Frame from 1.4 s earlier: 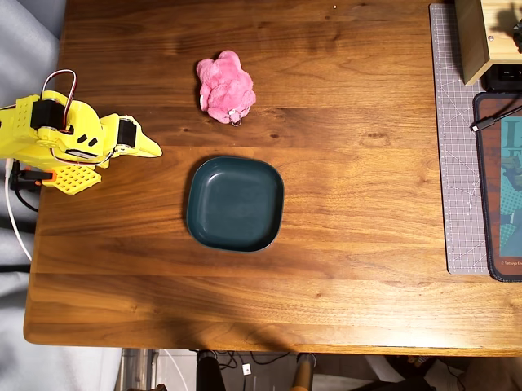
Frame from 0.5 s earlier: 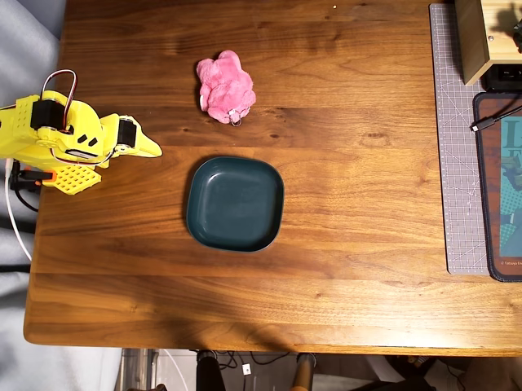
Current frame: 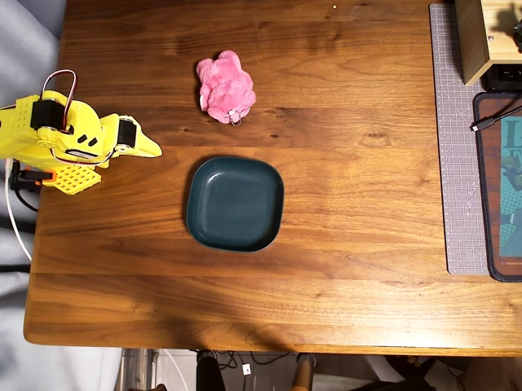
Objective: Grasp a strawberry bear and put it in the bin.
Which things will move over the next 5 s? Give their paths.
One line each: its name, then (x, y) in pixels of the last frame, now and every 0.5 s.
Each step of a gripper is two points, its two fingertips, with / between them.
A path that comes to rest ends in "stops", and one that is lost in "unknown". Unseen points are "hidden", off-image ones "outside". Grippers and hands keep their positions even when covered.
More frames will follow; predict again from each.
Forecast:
yellow robot gripper: (162, 153)/(158, 154) (162, 153)/(158, 154) (162, 153)/(158, 154) (162, 153)/(158, 154) (162, 154)/(159, 155) (166, 112)/(162, 114) (214, 88)/(186, 108) (261, 64)/(209, 101) (259, 65)/(206, 101) (258, 72)/(207, 103) (242, 81)/(210, 100)

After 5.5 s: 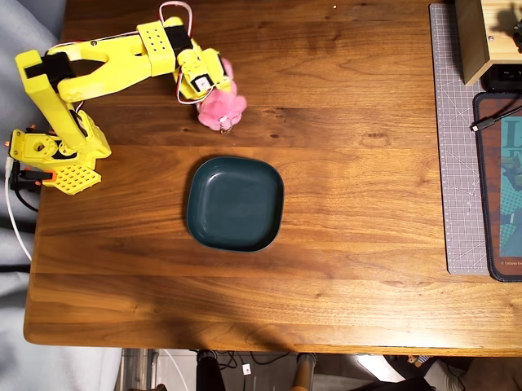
pink plush bear: (219, 94) (250, 153) (264, 203) (253, 197) (240, 189) (228, 178) (239, 193) (232, 201) stops
yellow robot gripper: (227, 90)/(212, 97) (259, 154)/(245, 155) (276, 208)/(261, 202) (263, 203)/(249, 197) (250, 195)/(237, 190) (238, 183)/(224, 179) (259, 201)/(234, 192) (271, 204)/(234, 192) (201, 156)/(196, 156) (172, 143)/(168, 144) (166, 148)/(162, 149)

